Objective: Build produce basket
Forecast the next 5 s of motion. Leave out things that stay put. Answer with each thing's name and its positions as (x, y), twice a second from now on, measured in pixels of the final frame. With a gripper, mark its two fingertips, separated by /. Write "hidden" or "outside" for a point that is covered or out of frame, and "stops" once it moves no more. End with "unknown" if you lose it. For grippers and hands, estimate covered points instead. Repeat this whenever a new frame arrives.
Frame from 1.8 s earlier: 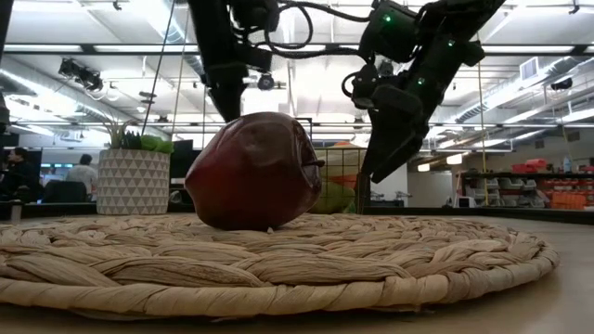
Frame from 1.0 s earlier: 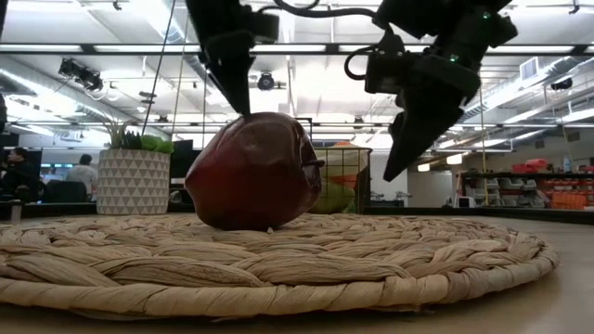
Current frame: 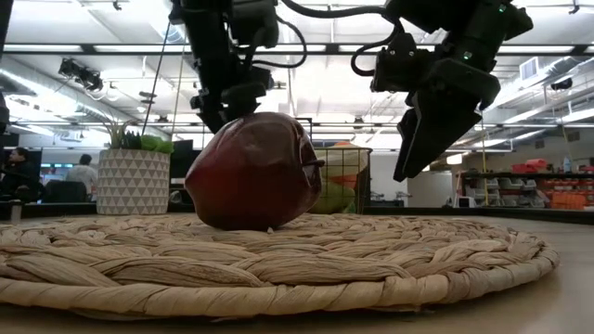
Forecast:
red pomegranate: hidden hidden hidden hidden hidden (171, 191) (126, 190) (56, 190) (35, 190) (66, 189) (101, 186)
round woven placemat: (249, 263) (249, 263) (249, 263) (249, 263) (253, 266) (259, 271) stops
robot's left gripper: (229, 148)/(245, 150) (226, 160)/(243, 163) (240, 168)/(258, 165) (236, 186)/(255, 187) (232, 191)/(253, 192) (225, 191)/(243, 193) (206, 167)/(216, 170) (138, 160)/(132, 169) (94, 117)/(90, 119) (51, 112)/(42, 122) (69, 139)/(71, 142)
robot's right gripper: (406, 178)/(397, 182) (401, 174)/(393, 180) (401, 174)/(393, 180) (401, 174)/(392, 180) (401, 175)/(393, 180) (401, 175)/(393, 180) (403, 176)/(395, 180) (410, 183)/(399, 186) (402, 205)/(398, 200) (386, 196)/(387, 194) (388, 196)/(387, 195)

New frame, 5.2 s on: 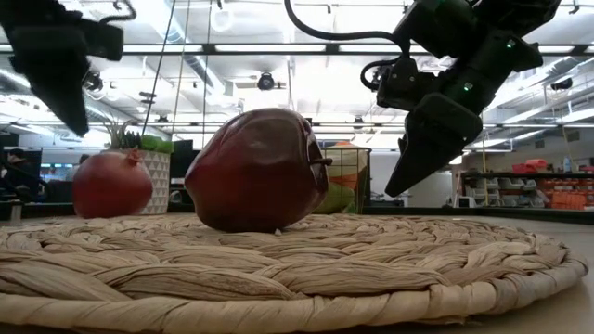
red pomegranate: (112, 186) (120, 186) (120, 186) (116, 186) (98, 188) (93, 188) (94, 188) (78, 188) (41, 188) (19, 188) (17, 188)
robot's left gripper: (82, 135)/(84, 132) (124, 131)/(115, 126) (147, 150)/(125, 157) (147, 158)/(124, 167) (147, 171)/(124, 182) (147, 171)/(125, 182) (152, 177)/(142, 184) (142, 181)/(133, 187) (117, 209)/(108, 218) (95, 214)/(86, 223) (95, 214)/(85, 222)

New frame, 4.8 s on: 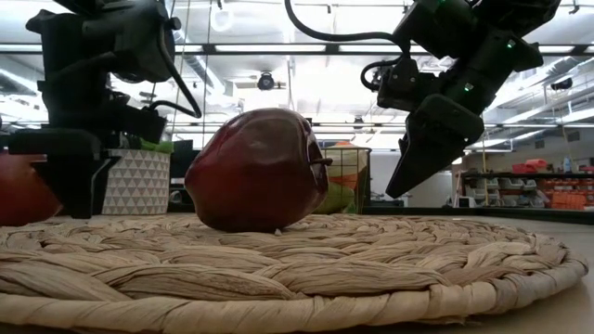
red pomegranate: (15, 188) (19, 188) (24, 188) (26, 188) (23, 189) (21, 189) (5, 187) (31, 168) (164, 100) (255, 106) (283, 110)
robot's left gripper: (96, 214)/(83, 223) (110, 202)/(104, 205) (118, 179)/(107, 180) (76, 174)/(42, 178) (73, 165)/(31, 175) (71, 181)/(33, 193) (54, 186)/(40, 190) (56, 176)/(56, 176) (194, 88)/(194, 88) (280, 87)/(280, 88) (301, 95)/(301, 95)
robot's right gripper: (389, 197)/(388, 196) (390, 197)/(388, 196) (390, 198)/(388, 196) (390, 198)/(389, 196) (391, 198)/(389, 196) (391, 198)/(389, 197) (391, 198)/(389, 197) (391, 198)/(389, 197) (391, 198)/(389, 197) (401, 203)/(399, 202) (394, 198)/(397, 201)

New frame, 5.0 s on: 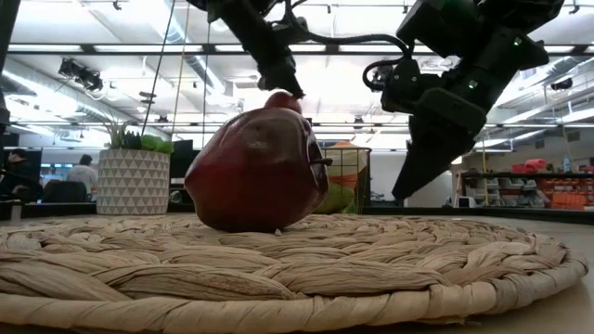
dark red apple: (257, 171) (257, 171) (257, 171) (257, 171) (257, 171) (257, 171) (257, 171) (236, 168) (138, 156) (81, 150) (84, 151)
red pomegranate: (283, 110) hidden hidden hidden hidden hidden hidden hidden hidden (287, 154) (287, 154)
robot's left gripper: (301, 95)/(301, 95) (310, 118)/(310, 118) (315, 120)/(319, 123) (318, 107)/(325, 110) (301, 102)/(307, 103) (275, 73)/(278, 70) (248, 39)/(250, 35) (226, 28)/(228, 24) (206, 23)/(206, 17) (201, 23)/(196, 13) (182, 9)/outside
robot's right gripper: (394, 198)/(397, 201) (385, 192)/(388, 196) (388, 194)/(387, 197) (388, 196)/(384, 197) (383, 195)/(383, 194) (378, 184)/(368, 187) (343, 147)/(339, 160) (301, 126)/(301, 137) (314, 139)/(305, 147) outside/(244, 82) outside/(215, 80)

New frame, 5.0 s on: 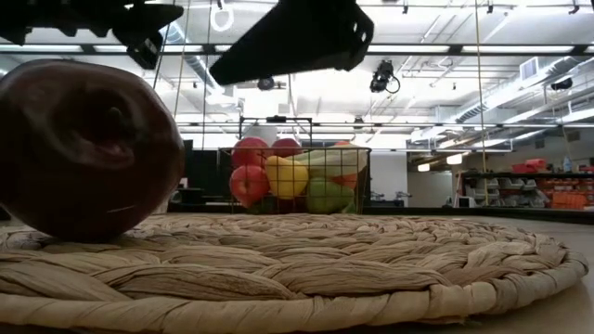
dark red apple: (84, 151) (84, 151) (84, 151) (84, 151) (84, 152) (83, 154) (82, 154) (82, 154) (97, 154) (112, 89) (210, 91)
robot's left gripper: (182, 9)/outside (166, 33)/(150, 8) (174, 94)/(165, 75) (174, 104)/(165, 85) (174, 103)/(165, 84) (174, 103)/(165, 84) (174, 103)/(165, 84) (174, 103)/(165, 84) (174, 103)/(165, 84) (174, 102)/(165, 84) (183, 77)/(173, 59)
robot's right gripper: outside/(215, 80) outside/(117, 15) (70, 72)/(178, 111) outside/(144, 95) (28, 56)/(146, 109) (89, 121)/(169, 142) (114, 136)/(172, 148) (129, 140)/(163, 147) (148, 147)/(149, 147) (162, 77)/(162, 78) (294, 35)/(294, 35)

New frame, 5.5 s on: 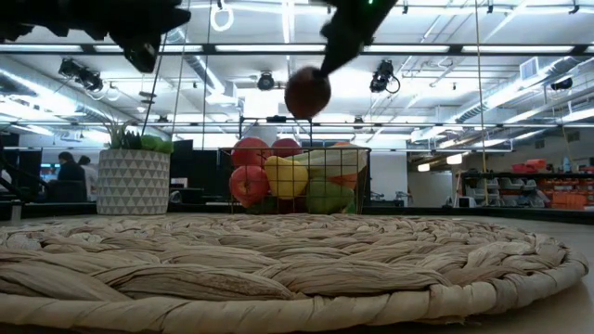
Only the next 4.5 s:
dark red apple: (307, 93) (307, 131) (316, 151) stops
round woven placemat: (260, 271) (260, 271) (260, 271) (260, 271) (260, 271) (260, 271) (264, 270) (269, 270) (274, 269) (282, 268)
robot's left gripper: (189, 17)/(180, 1) (198, 12)/(194, 1) (205, 37)/(203, 29) (204, 37)/(201, 28) (176, 48)/(167, 35) outside outside outside outside outside
robot's right gripper: (321, 76)/(321, 76) (318, 114)/(318, 114) (324, 148)/(326, 148) (308, 109)/(315, 109) (292, 88)/(291, 97) outside/(238, 29) outside/(147, 58) outside/(93, 102) outside/(100, 116) outside/(107, 131)

